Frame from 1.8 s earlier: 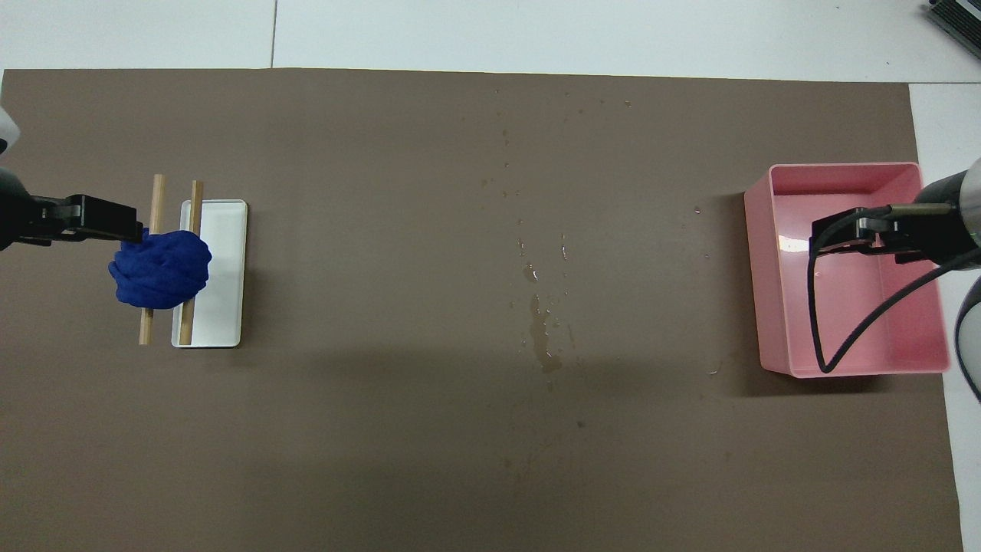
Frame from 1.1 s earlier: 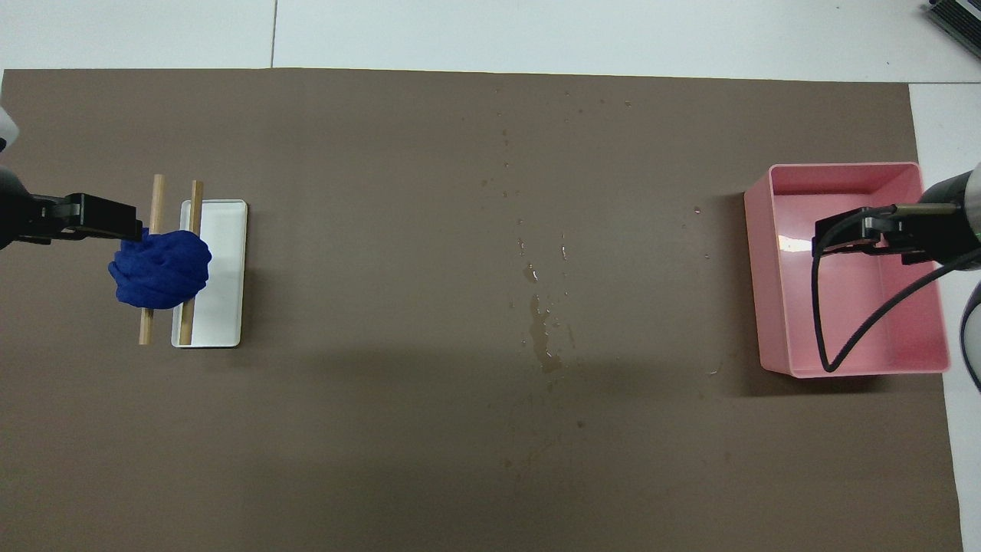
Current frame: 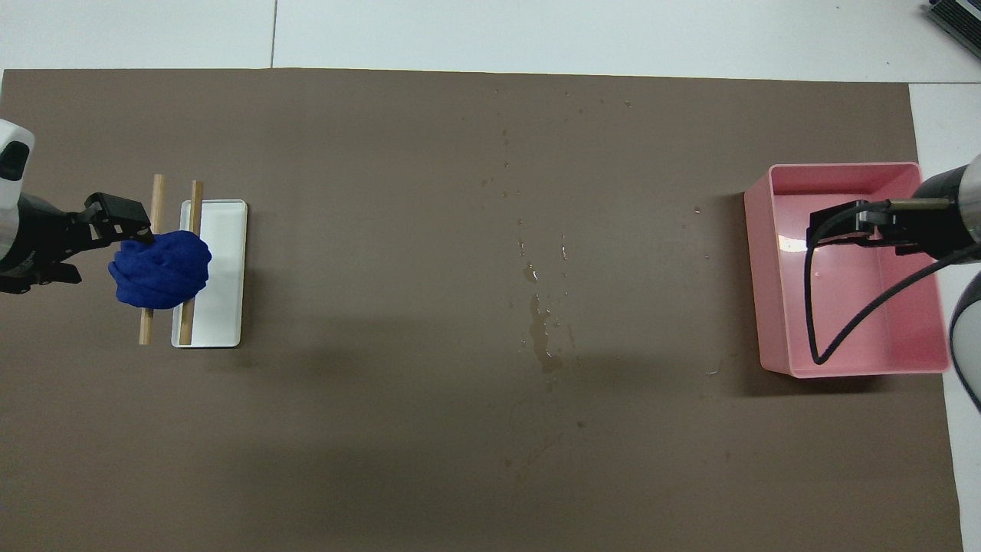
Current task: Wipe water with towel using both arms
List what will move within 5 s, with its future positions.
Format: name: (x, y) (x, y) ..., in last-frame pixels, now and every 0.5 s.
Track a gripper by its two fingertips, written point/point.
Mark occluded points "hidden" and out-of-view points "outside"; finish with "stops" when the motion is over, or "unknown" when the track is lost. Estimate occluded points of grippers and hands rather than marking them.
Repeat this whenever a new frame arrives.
blue towel: (159, 268) (159, 268) (160, 268) (164, 270) (176, 272) (213, 277) (396, 303) (535, 299) (596, 268) (612, 265) (612, 267)
robot's left gripper: (142, 231)/(72, 268) (122, 229)/(77, 285) (145, 245)/(116, 303) (153, 251)/(133, 297) (124, 261)/(118, 273) (176, 256)/(171, 268) (373, 289)/(371, 302) (517, 297)/(520, 311) (570, 269)/(576, 283) (583, 256)/(590, 270) (596, 274)/(602, 288)
robot's right gripper: (897, 245)/(813, 239) (891, 236)/(808, 228) (894, 235)/(810, 228) (895, 236)/(811, 228) (894, 238)/(810, 226) (857, 250)/(781, 224) (755, 270)/(700, 211) (682, 289)/(650, 208) (659, 314)/(630, 231) (646, 314)/(620, 230) (621, 289)/(607, 234)

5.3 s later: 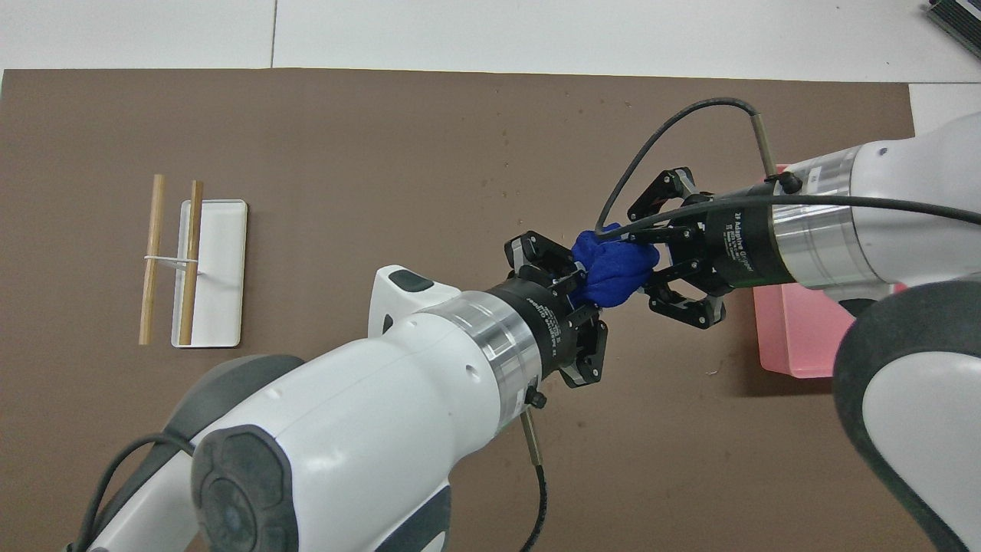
blue towel: (612, 268) (599, 272) (584, 247) (574, 200) (552, 167) (543, 173) (539, 189) (531, 216) (525, 250) (516, 309) (502, 354)
robot's left gripper: (593, 269)/(599, 283) (579, 255)/(598, 297) (499, 221)/(534, 302) (366, 188)/(381, 271) (291, 178)/(290, 260) (239, 179)/(215, 255) (206, 176)/(168, 245) (149, 209)/(77, 242) (127, 244)/(43, 247) (120, 265)/(37, 258) (113, 264)/(30, 258)
robot's right gripper: (615, 275)/(608, 249) (603, 273)/(595, 255) (603, 255)/(596, 236) (594, 186)/(591, 168) (568, 157)/(567, 142) (561, 170)/(561, 157) (557, 181)/(558, 168) (541, 214)/(542, 201) (544, 260)/(543, 247) (539, 322)/(537, 309) (524, 368)/(521, 355)

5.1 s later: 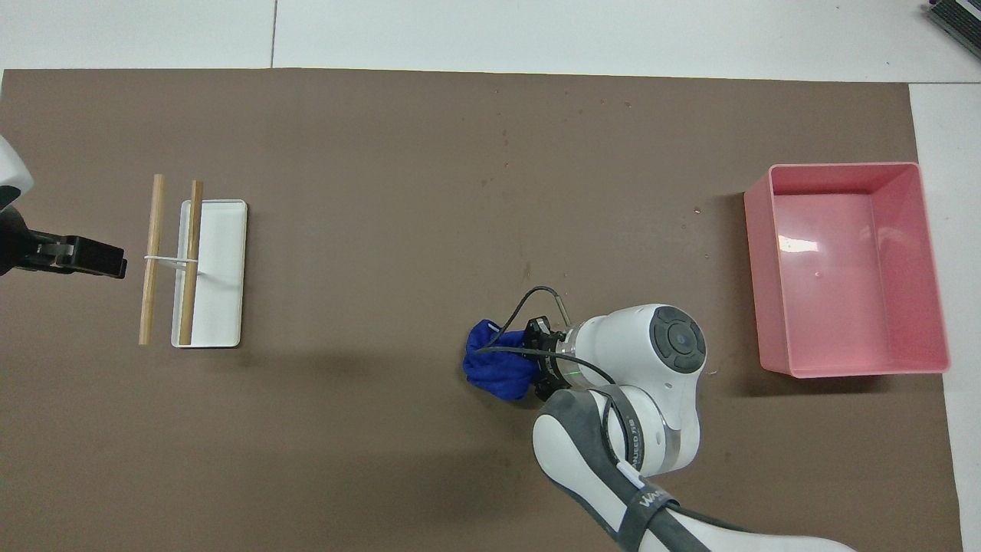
blue towel: (500, 360) (510, 392) (558, 366) (601, 337) (764, 291) (847, 289) (844, 292) (830, 301) (838, 307) stops
robot's right gripper: (525, 375)/(521, 362) (538, 397)/(532, 385) (594, 360)/(588, 348) (611, 331)/(606, 318) (788, 282)/(784, 265) (875, 283)/(867, 269) (864, 282)/(855, 271) (868, 292)/(843, 270) (901, 275)/(837, 249) (883, 263)/(802, 247) (915, 257)/(827, 242)

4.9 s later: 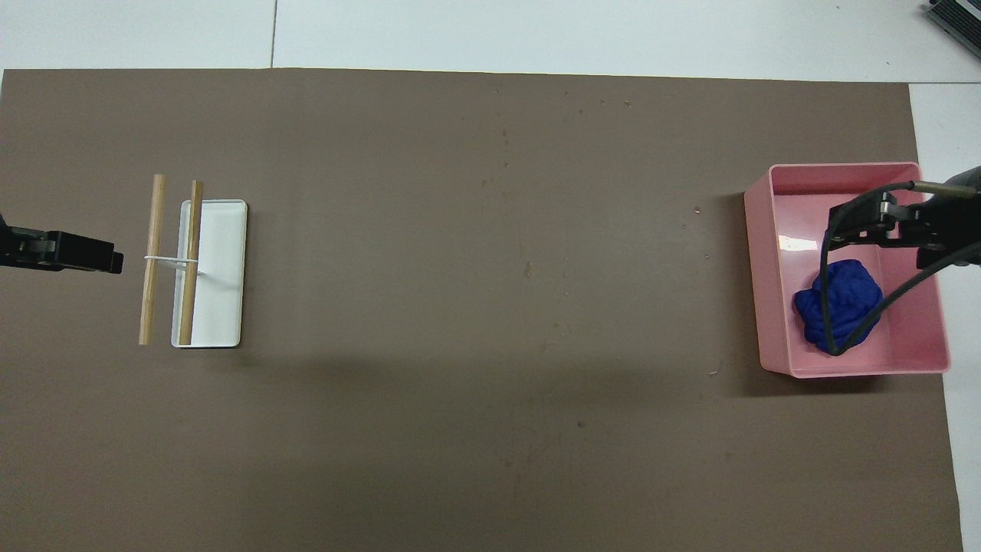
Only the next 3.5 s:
robot's left gripper: (110, 259)/(30, 255) (109, 258)/(28, 255) (107, 258)/(25, 254) (100, 253)/(18, 250) (97, 251)/(14, 247) (94, 251)/(10, 247) (83, 244)/outside (82, 244)/outside
robot's right gripper: (918, 258)/(830, 241) (906, 259)/(820, 246) (884, 271)/(798, 262) stops

